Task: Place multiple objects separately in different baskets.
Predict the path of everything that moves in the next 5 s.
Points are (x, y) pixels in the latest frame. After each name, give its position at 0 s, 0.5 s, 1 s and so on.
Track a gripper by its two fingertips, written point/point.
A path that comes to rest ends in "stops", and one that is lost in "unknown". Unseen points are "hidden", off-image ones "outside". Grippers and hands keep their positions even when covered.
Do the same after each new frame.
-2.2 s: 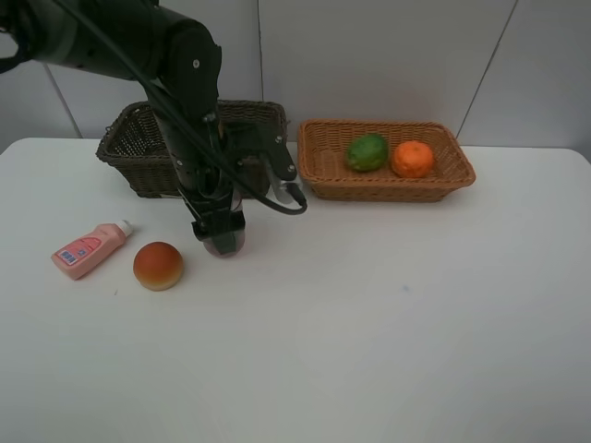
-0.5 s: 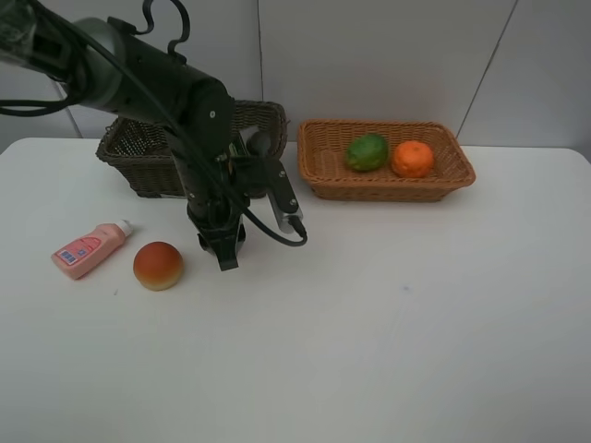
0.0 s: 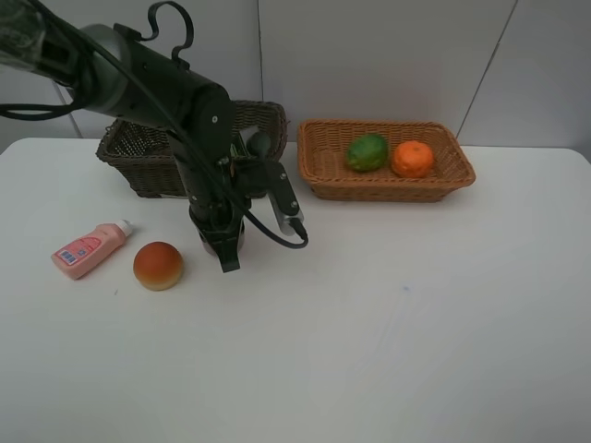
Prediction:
translucent purple cup: (223, 225) (223, 225) (204, 200) (185, 141) (143, 101) (107, 69) (128, 80) (156, 111) (173, 132) (179, 134) (180, 134)
black robot gripper: (231, 271)/(223, 236) (231, 270)/(223, 238) (225, 225)/(194, 201) (215, 160)/(171, 146) (175, 119)/(132, 107) (141, 85)/(100, 75) (159, 91)/(121, 88) (179, 118)/(142, 117) (188, 141)/(153, 139) (205, 135)/(155, 133) (201, 114)/(148, 109)

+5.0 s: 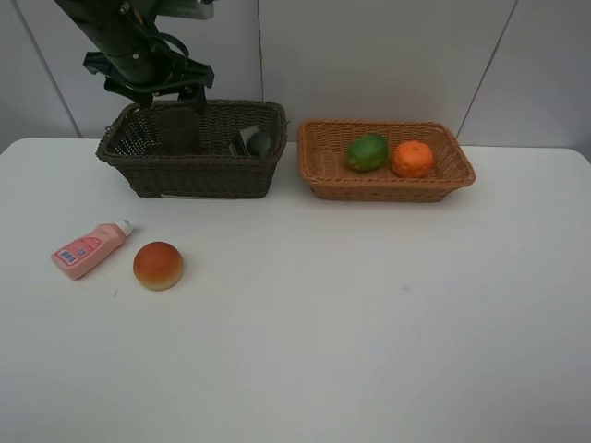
pink bottle with white cap: (90, 250) (90, 250) (90, 250) (90, 250) (90, 250) (90, 250) (91, 250) (93, 251) (96, 248) (100, 230) (105, 211)
black robot gripper: (200, 113)/(147, 107) (151, 163)/(108, 150) (117, 203)/(79, 187) (94, 234)/(58, 220) (97, 248)/(61, 233) (105, 258)/(70, 241) (112, 266)/(78, 247) (112, 265)/(82, 247) (114, 260)/(85, 244) (122, 240)/(85, 228) (130, 220)/(86, 212)

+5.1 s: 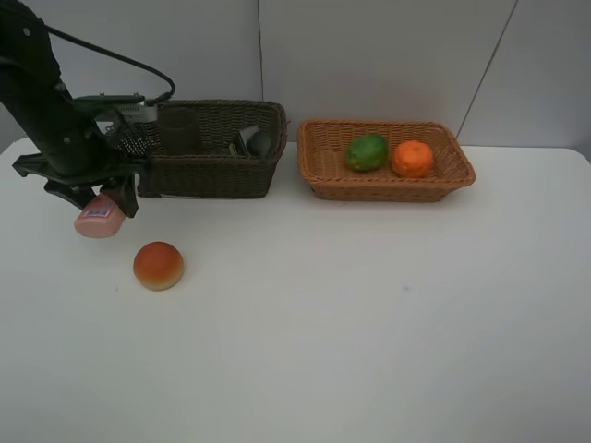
pink bottle with white cap: (105, 209) (143, 145) (162, 109) (183, 108) (204, 113) (211, 116) (216, 127) (219, 155) stops
black robot gripper: (131, 217)/(86, 209) (171, 152)/(121, 144) (188, 114)/(143, 106) (205, 112)/(165, 106) (220, 118)/(186, 113) (227, 122)/(193, 118) (234, 126)/(198, 121) (241, 131)/(197, 123) (218, 162)/(160, 147) (182, 220)/(124, 207) (173, 261)/(110, 252)

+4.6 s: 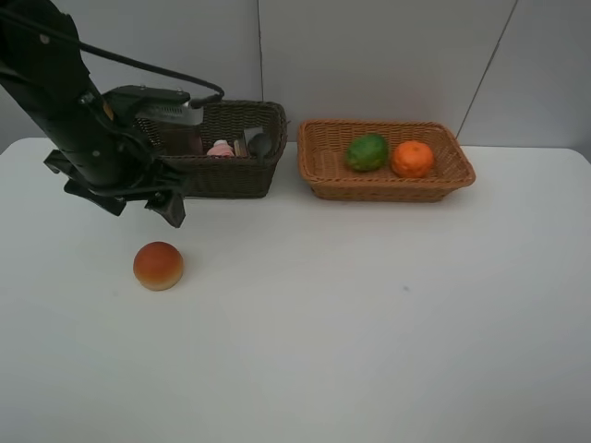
black robot gripper: (177, 227)/(119, 215) (172, 266)/(109, 258) (160, 274)/(96, 263) (164, 269)/(104, 258) (171, 272)/(112, 261) (177, 276)/(119, 266) (182, 281)/(125, 271) (186, 281)/(129, 271) (182, 284)/(132, 274) (177, 288)/(134, 278) (175, 286)/(132, 278)

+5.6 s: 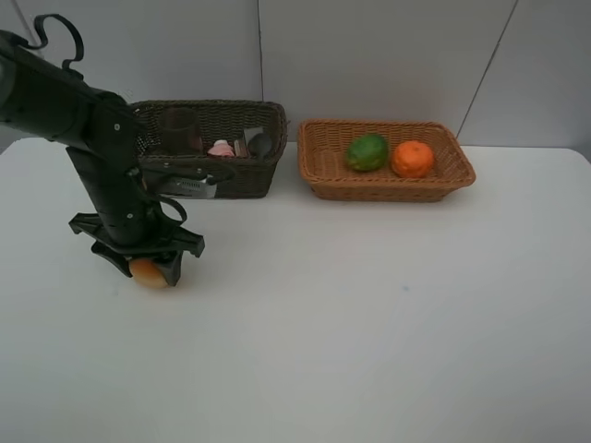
red-orange peach: (151, 264) (250, 181) (316, 125) (351, 102) (343, 144) (341, 151) (339, 158) (339, 164) stops
black robot gripper: (173, 285)/(129, 277) (270, 202)/(229, 192) (336, 148)/(296, 138) (371, 125)/(333, 117) (361, 160)/(326, 151) (359, 165)/(324, 156) (356, 170)/(321, 162) (355, 153)/(308, 142) (284, 122)/(229, 115) (141, 117)/(82, 102) outside

